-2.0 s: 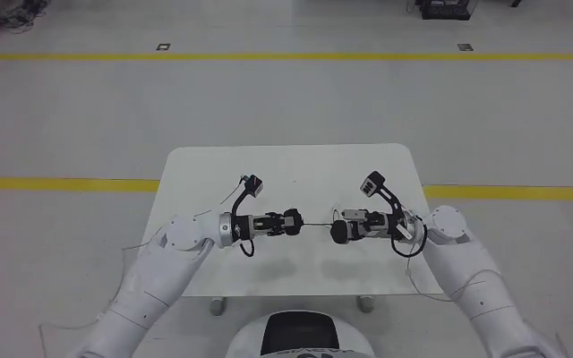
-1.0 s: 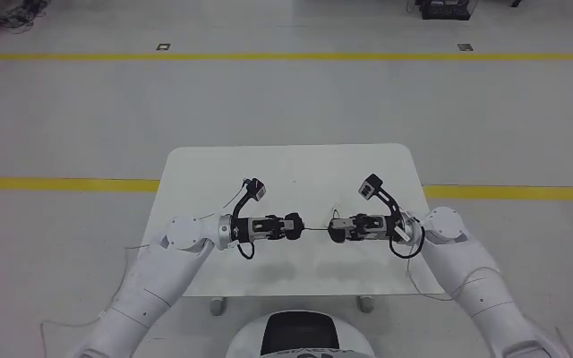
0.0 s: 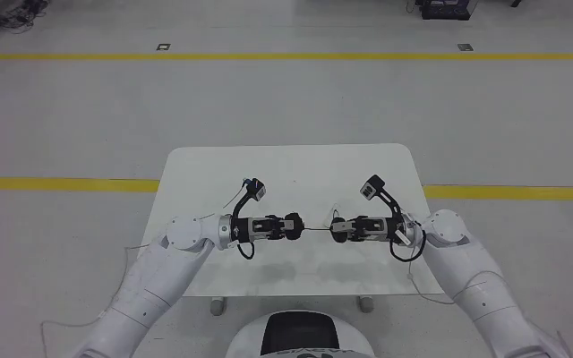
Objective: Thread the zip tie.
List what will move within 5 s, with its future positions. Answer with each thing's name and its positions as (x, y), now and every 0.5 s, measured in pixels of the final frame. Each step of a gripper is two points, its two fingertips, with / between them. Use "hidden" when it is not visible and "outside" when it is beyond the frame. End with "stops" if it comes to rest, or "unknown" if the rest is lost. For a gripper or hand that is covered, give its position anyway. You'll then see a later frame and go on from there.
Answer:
robot's left gripper: (303, 224)/(303, 224) (303, 224)/(303, 224) (303, 224)/(303, 224) (297, 229)/(299, 220) (300, 231)/(301, 219) (309, 236)/(315, 220) (311, 237)/(319, 221) (312, 239)/(320, 224) (311, 241)/(320, 225) (318, 239)/(324, 229) (319, 235)/(323, 228)

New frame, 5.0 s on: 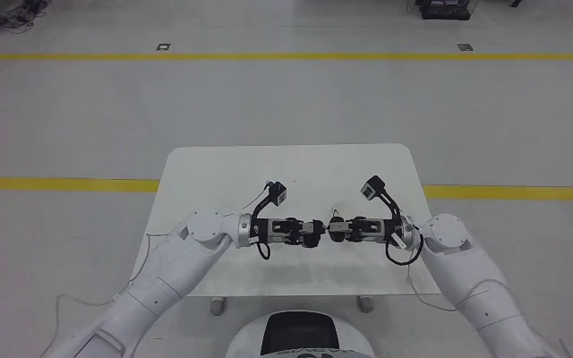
black zip tie: (310, 230) (309, 229) (308, 230) (308, 231) (307, 232) (307, 232) (307, 232) (307, 233) (306, 233) (299, 227) (290, 219)
robot's left gripper: (319, 235)/(323, 227) (320, 233)/(322, 229) (321, 232)/(321, 230) (320, 231)/(321, 231) (320, 231)/(320, 230) (320, 231)/(321, 230) (320, 231)/(321, 230) (321, 231)/(321, 231) (319, 231)/(320, 231) (322, 233)/(322, 233) (308, 207)/(308, 207)
robot's right gripper: (327, 228)/(327, 228) (326, 227)/(326, 227) (325, 228)/(325, 228) (323, 228)/(323, 228) (322, 230)/(322, 230) (321, 231)/(321, 231) (321, 232)/(321, 232) (321, 233)/(321, 233) (328, 220)/(325, 229) (339, 215)/(330, 233) (339, 215)/(330, 233)

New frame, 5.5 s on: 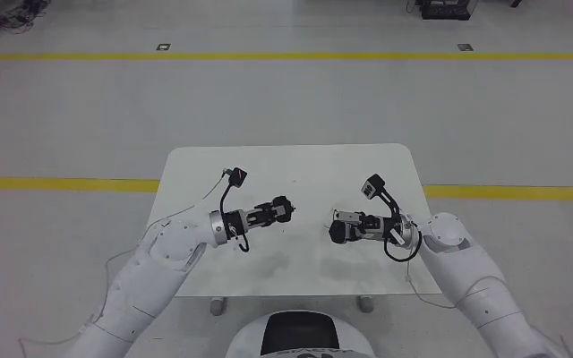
robot's right gripper: (339, 215)/(330, 233) (339, 213)/(331, 232) (327, 196)/(354, 215) (324, 194)/(352, 213) (324, 194)/(352, 213) (323, 202)/(355, 218) (322, 205)/(356, 219) (323, 204)/(358, 217) (318, 202)/(358, 211) (318, 205)/(359, 211) (314, 210)/(356, 212)

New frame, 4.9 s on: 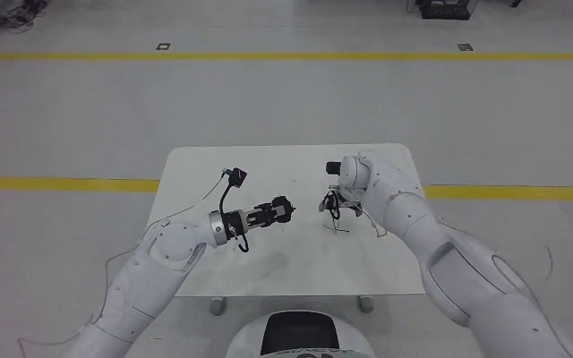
robot's right gripper: (316, 209)/(358, 210) (312, 210)/(353, 211) (314, 208)/(355, 204) (310, 208)/(351, 201) (314, 211)/(357, 206) (319, 211)/(362, 208) (328, 214)/(357, 212) (328, 215)/(348, 214) (333, 217)/(344, 216) (338, 218)/(341, 218) (338, 220)/(342, 220)

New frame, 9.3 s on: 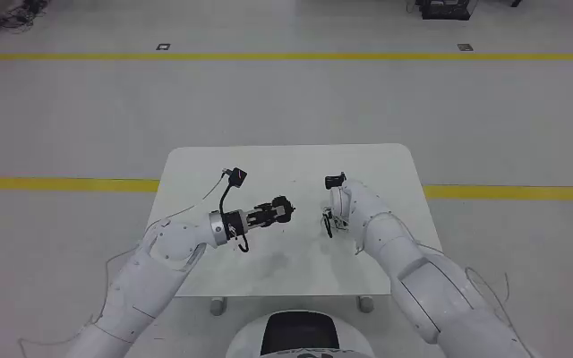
black zip tie: (336, 221) (336, 221) (335, 217) (334, 214) (336, 209) (336, 205) (332, 200) (321, 194) (315, 193) (319, 192) (318, 207)
robot's right gripper: (336, 219)/(343, 218) (340, 220)/(340, 220) (338, 214)/(338, 214) (337, 211)/(337, 211) (340, 210)/(341, 210) (337, 203)/(338, 203) (332, 197)/(333, 197) (322, 193)/(322, 193) (315, 193)/(315, 193) (318, 192)/(319, 192) (317, 206)/(318, 205)

